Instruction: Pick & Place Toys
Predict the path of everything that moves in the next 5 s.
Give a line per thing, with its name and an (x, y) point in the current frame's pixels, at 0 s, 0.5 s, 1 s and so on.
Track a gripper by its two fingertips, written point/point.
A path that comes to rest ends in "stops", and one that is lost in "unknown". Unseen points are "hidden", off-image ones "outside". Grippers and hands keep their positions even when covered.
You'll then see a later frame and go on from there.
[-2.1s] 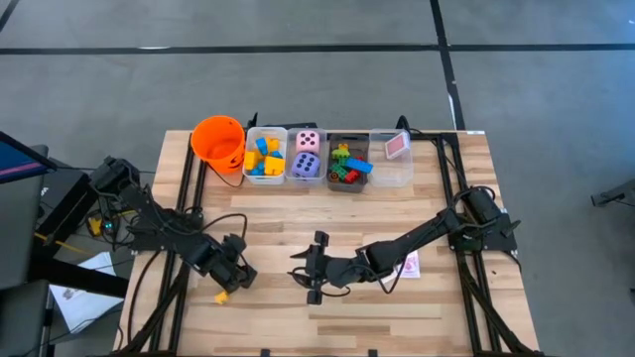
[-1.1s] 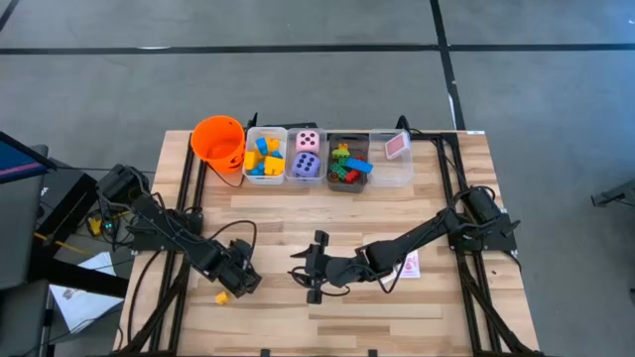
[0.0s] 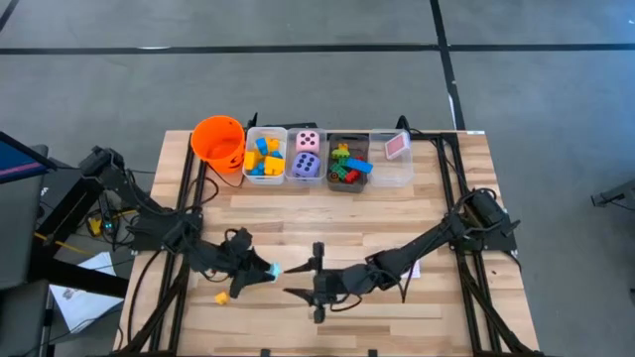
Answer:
light blue toy block: (273, 271) (276, 271) (279, 269) (283, 263) (286, 265) (287, 274) (288, 275) (290, 272) (293, 267) stops
robot's left gripper: (274, 270)/(274, 277) (279, 272)/(278, 279) (281, 267)/(280, 274) (286, 259)/(286, 266) (289, 262)/(288, 269) (291, 276)/(287, 283) (291, 275)/(288, 283) (294, 269)/(292, 277) (296, 266)/(294, 273) stops
robot's right gripper: (283, 287)/(283, 270) (281, 282)/(281, 262) (279, 282)/(280, 258) (278, 280)/(280, 256) (279, 273)/(283, 249) (283, 263)/(287, 241) (282, 264)/(287, 242) (282, 268)/(287, 245) stops

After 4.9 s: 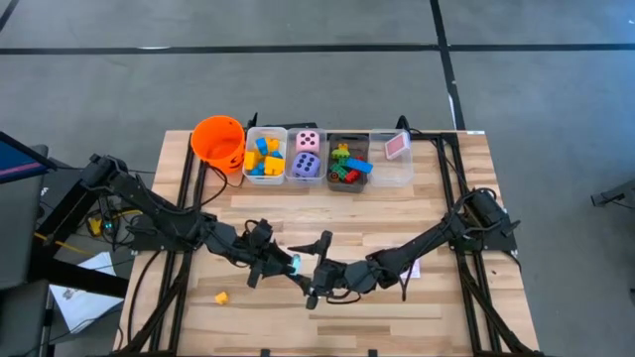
light blue toy block: (295, 264) (295, 264) (298, 263) (307, 249) hidden hidden (332, 176) stops
robot's left gripper: (296, 264)/(295, 271) (296, 264)/(295, 271) (294, 258)/(292, 269) (263, 210)/(263, 226) (255, 197)/(257, 213) (255, 197)/(257, 213) (240, 248)/(239, 261) (221, 281)/(224, 294) (220, 294)/(224, 308) (217, 294)/(221, 305) (233, 300)/(233, 305)
robot's right gripper: (282, 270)/(287, 247) (282, 269)/(287, 248) (285, 269)/(289, 253) (301, 213)/(310, 202) (338, 157)/(347, 149) (322, 172)/(338, 159) (295, 256)/(304, 229) (297, 267)/(306, 240) (296, 266)/(305, 239) (296, 266)/(305, 239) (291, 245)/(303, 221)

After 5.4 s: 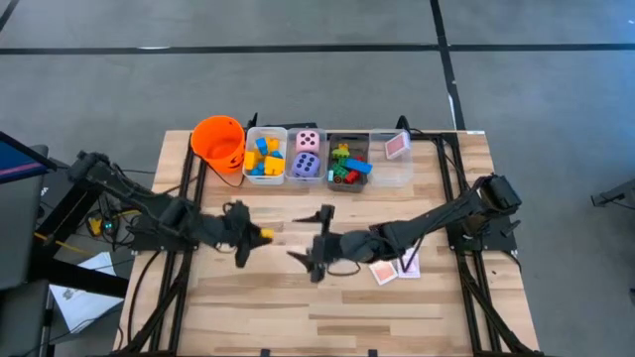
yellow toy block: (267, 234) (277, 235) (287, 235) (295, 236) (296, 235) (301, 226) hidden hidden hidden (357, 183) (357, 183)
robot's left gripper: (270, 238)/(271, 243) (287, 241)/(287, 246) (301, 239)/(300, 244) (301, 238)/(300, 243) (302, 237)/(300, 242) (275, 216)/(272, 229) (267, 214)/(264, 228) (274, 220)/(271, 234) (294, 232)/(291, 245) (312, 246)/(307, 263) (311, 239)/(305, 259)
robot's right gripper: (287, 248)/(292, 218) (288, 252)/(292, 222) (287, 252)/(291, 222) (287, 247)/(290, 226) (287, 242)/(289, 230) (301, 211)/(307, 201) (327, 157)/(335, 151) (332, 166)/(344, 155) (336, 217)/(348, 200) (360, 265)/(377, 252) (363, 274)/(384, 261)

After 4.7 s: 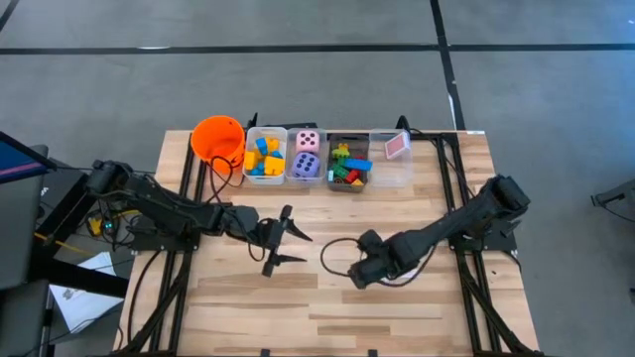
robot's right gripper: (359, 270)/(379, 256) (364, 274)/(386, 261) (368, 272)/(390, 259) (369, 271)/(392, 259) (367, 270)/(390, 259) (373, 263)/(396, 252) (373, 262)/(396, 251) (373, 266)/(393, 256) (394, 268)/(414, 255) (373, 290)/(389, 269) (399, 260)/(421, 250)

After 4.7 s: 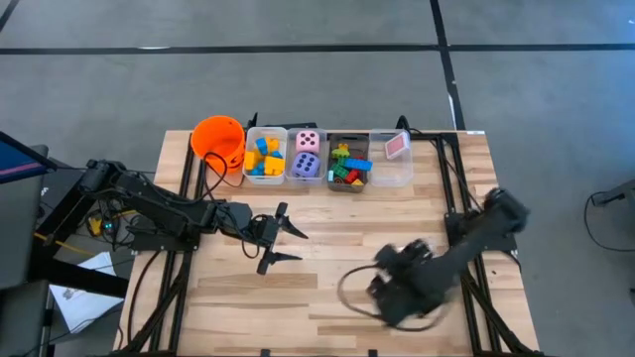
orange-backed card deck: hidden hidden (401, 261) (385, 260) (378, 258) (378, 255) (378, 255) (379, 255) (379, 255) hidden hidden
robot's right gripper: (378, 275)/(397, 256) (397, 269)/(416, 263) (395, 271)/(416, 269) (375, 271)/(396, 266) (361, 267)/(381, 260) (360, 262)/(380, 255) (368, 255)/(388, 247) (369, 259)/(390, 252) (372, 261)/(393, 254) (372, 260)/(394, 253) (373, 263)/(395, 258)

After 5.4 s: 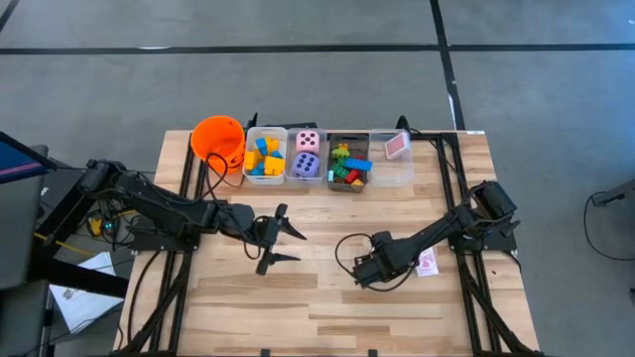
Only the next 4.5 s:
robot's left gripper: (306, 241)/(301, 260) (307, 235)/(301, 255) (295, 206)/(293, 226) (293, 214)/(290, 233) (291, 216)/(290, 233) (289, 225)/(288, 242) stops
robot's right gripper: (372, 263)/(392, 260) (373, 237)/(393, 235) (383, 174)/(403, 172) (387, 150)/(412, 146) (372, 204)/(395, 194) (389, 243)/(417, 239) (418, 266)/(446, 265) (416, 269)/(442, 266) (418, 265)/(443, 262) (415, 262)/(438, 260)

